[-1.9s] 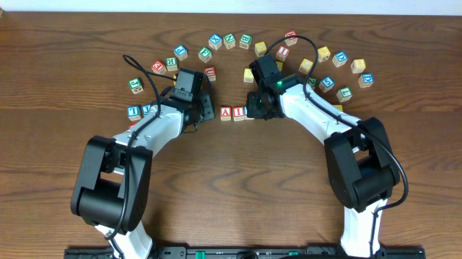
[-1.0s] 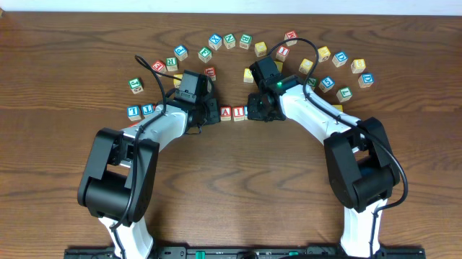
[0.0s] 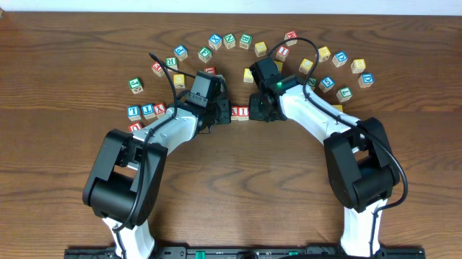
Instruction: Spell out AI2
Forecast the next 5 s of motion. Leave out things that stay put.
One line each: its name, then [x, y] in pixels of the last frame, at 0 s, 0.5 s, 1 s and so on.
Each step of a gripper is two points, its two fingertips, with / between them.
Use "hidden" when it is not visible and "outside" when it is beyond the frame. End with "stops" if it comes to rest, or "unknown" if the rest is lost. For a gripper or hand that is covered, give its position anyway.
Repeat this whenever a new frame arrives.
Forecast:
robot's left gripper: [226, 109]/[227, 109] [229, 110]/[230, 110] [229, 110]/[230, 110] [229, 110]/[230, 110] [228, 109]/[229, 109] [223, 109]/[224, 109] [214, 112]/[215, 112] [182, 107]/[183, 107] [160, 105]/[162, 104] stops
robot's right gripper: [260, 114]/[260, 114] [264, 112]/[264, 112] [264, 113]/[264, 113] [264, 114]/[264, 114] [264, 115]/[264, 115] [265, 114]/[265, 114] [273, 116]/[273, 116] [263, 108]/[263, 108] [242, 125]/[242, 125] [245, 123]/[245, 123] [245, 121]/[245, 121]

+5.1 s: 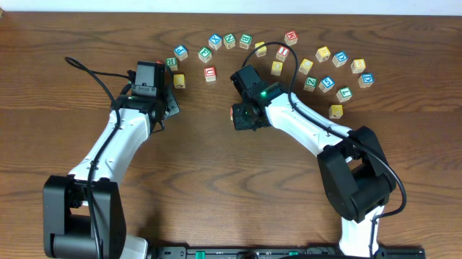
robot's left gripper: [160, 105]/[162, 104] [160, 104]/[162, 104] [160, 104]/[162, 104] [160, 104]/[162, 104] [161, 104]/[162, 104] [164, 111]/[165, 111] [169, 115]/[170, 115] [174, 113]/[175, 113] stops
robot's right gripper: [245, 121]/[245, 121] [245, 122]/[245, 122] [245, 121]/[245, 121] [244, 120]/[244, 120] [245, 111]/[245, 111] [247, 97]/[247, 97] [246, 96]/[246, 96] [245, 100]/[245, 100] stops

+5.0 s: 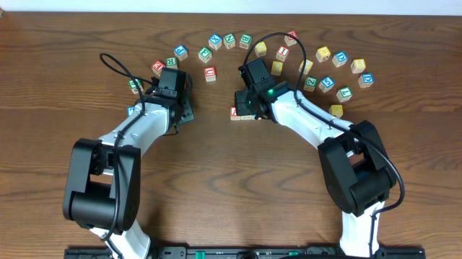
robot's left gripper: [176, 113]/[177, 113] [176, 110]/[177, 109] [153, 75]/[165, 73] [137, 78]/[176, 71] [137, 83]/[176, 76] [137, 83]/[176, 76] [137, 83]/[176, 76] [137, 83]/[176, 76] [137, 83]/[176, 76] [137, 83]/[176, 76] [133, 84]/[173, 78]
robot's right gripper: [245, 103]/[245, 103] [246, 96]/[247, 96] [282, 59]/[295, 59] [335, 75]/[374, 84] [350, 111]/[396, 122] [354, 100]/[401, 110] [342, 104]/[386, 106] [333, 139]/[373, 137] [325, 150]/[365, 144] stops

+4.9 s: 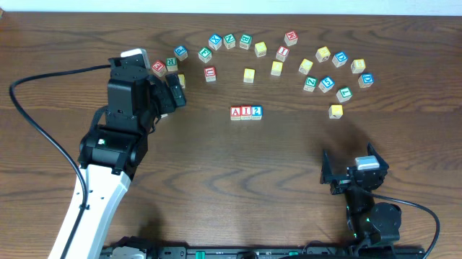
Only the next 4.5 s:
robot's left gripper: [135, 83]/[175, 77] [119, 99]/[160, 92] [93, 138]/[131, 124] [101, 153]/[141, 145] stops

